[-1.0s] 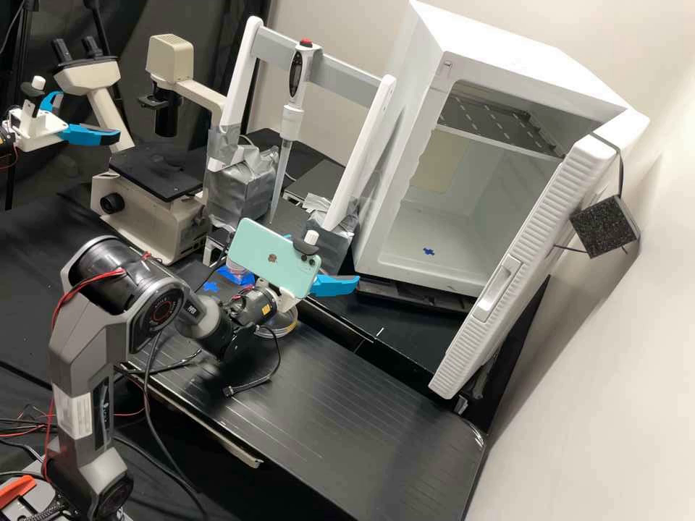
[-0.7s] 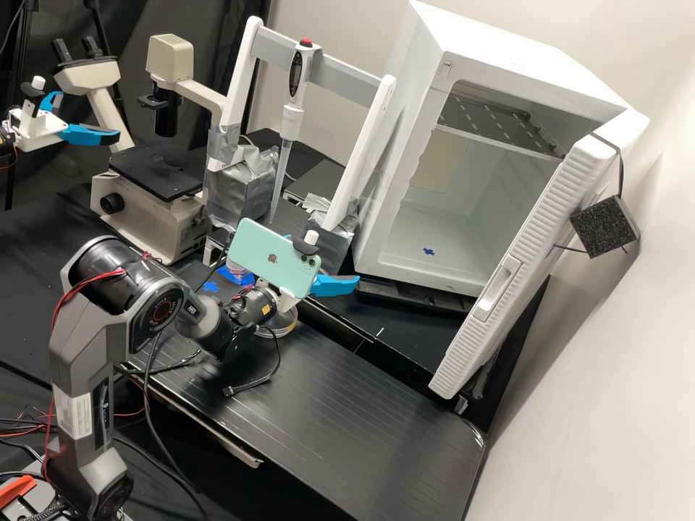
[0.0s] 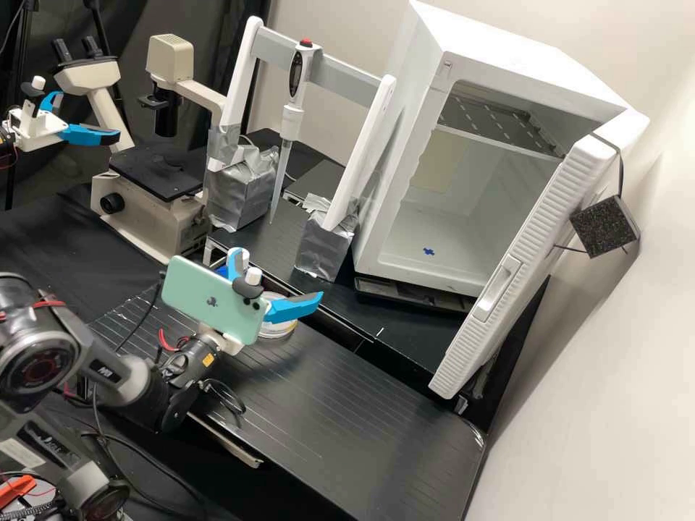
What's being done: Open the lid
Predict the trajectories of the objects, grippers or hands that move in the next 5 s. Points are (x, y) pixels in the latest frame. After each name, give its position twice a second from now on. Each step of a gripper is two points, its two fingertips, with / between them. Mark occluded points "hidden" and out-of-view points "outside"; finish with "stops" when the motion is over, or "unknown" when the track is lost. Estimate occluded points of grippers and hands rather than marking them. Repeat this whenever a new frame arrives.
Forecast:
clear petri dish lid with blue mark: (270, 310) (270, 310) (270, 310) (270, 310) (270, 310) (270, 310) (269, 307) (280, 309) (311, 329) (330, 346) (328, 348)
robot's right gripper: (315, 296)/(253, 261) (302, 305)/(238, 276) (308, 319)/(247, 287) (316, 327)/(260, 293) (302, 317)/(263, 294) (304, 320)/(265, 296) (303, 317)/(263, 294) (303, 311)/(263, 287) (335, 338)/(299, 304) (359, 368)/(327, 330) (366, 376)/(316, 322)

